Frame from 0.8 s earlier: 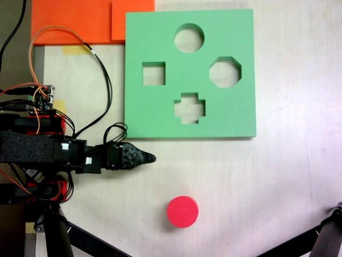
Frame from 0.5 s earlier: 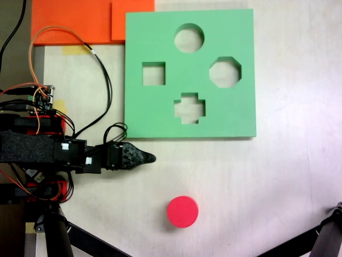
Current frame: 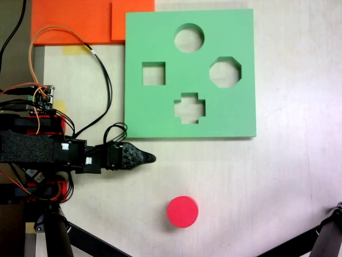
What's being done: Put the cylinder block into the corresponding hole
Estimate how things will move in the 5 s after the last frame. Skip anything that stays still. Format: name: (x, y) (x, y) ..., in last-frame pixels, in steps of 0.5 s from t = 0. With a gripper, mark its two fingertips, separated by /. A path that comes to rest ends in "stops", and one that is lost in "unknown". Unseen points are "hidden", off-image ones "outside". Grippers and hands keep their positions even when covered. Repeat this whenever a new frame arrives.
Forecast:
red cylinder block: (183, 212) (183, 212) (183, 212) (183, 212) (186, 213) (190, 214) (196, 200) (186, 108) (179, 53) (182, 41) (186, 35)
black robot gripper: (154, 159)/(156, 158) (155, 164)/(156, 164) (166, 170)/(148, 192) (177, 177)/(140, 219) (189, 187)/(155, 229) (201, 197)/(177, 233) (210, 187)/(194, 224) (189, 89)/(196, 128) (176, 32)/(197, 64) (177, 20)/(200, 48) (180, 16)/(204, 43)

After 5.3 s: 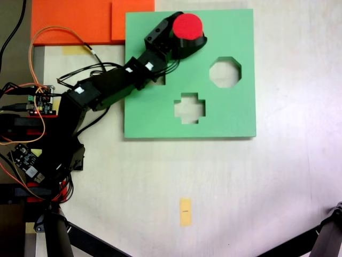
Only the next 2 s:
black robot gripper: (182, 13)/(206, 39) (172, 27)/(192, 78) (167, 82)/(176, 119) (171, 147)/(173, 155) (159, 156)/(160, 158)

